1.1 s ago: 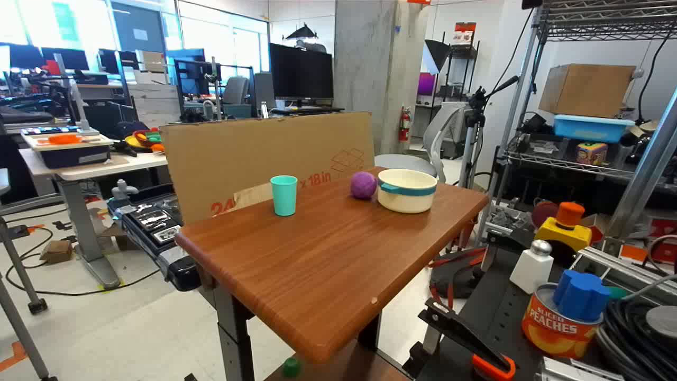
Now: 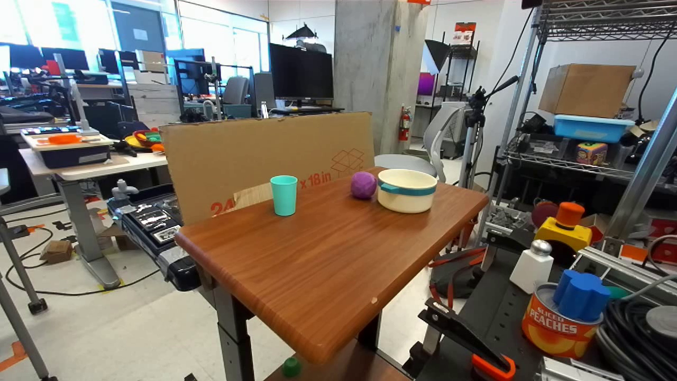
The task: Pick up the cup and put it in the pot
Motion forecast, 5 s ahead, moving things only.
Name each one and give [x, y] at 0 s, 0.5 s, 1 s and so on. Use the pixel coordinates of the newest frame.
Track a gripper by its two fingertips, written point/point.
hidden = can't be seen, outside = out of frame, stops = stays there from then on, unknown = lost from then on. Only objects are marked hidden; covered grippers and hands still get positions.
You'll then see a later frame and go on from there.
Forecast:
teal plastic cup: [284, 196] [284, 196] [284, 196] [284, 196] [284, 196] [283, 196] [283, 196] [278, 188] [316, 143] [346, 145] [373, 155]
gripper: [533, 6]/outside [496, 39]/[494, 26] [383, 91]/[357, 86] [321, 119]/[283, 120] [309, 149]/[271, 155] [305, 167]/[268, 175] [297, 184]/[268, 192] [285, 182]/[269, 187] [319, 136]/[303, 138] [383, 119]/[367, 119] [406, 140]/[390, 140]

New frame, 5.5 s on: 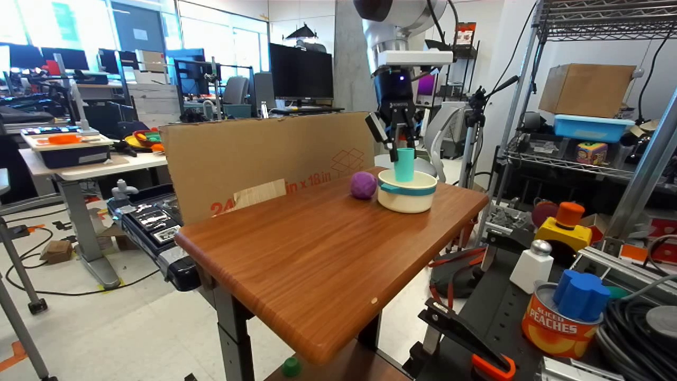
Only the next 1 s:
teal plastic cup: [403, 165] [402, 178] [396, 186]
gripper: [412, 160]/[396, 162] [410, 172]/[395, 175] [412, 173]/[385, 179]

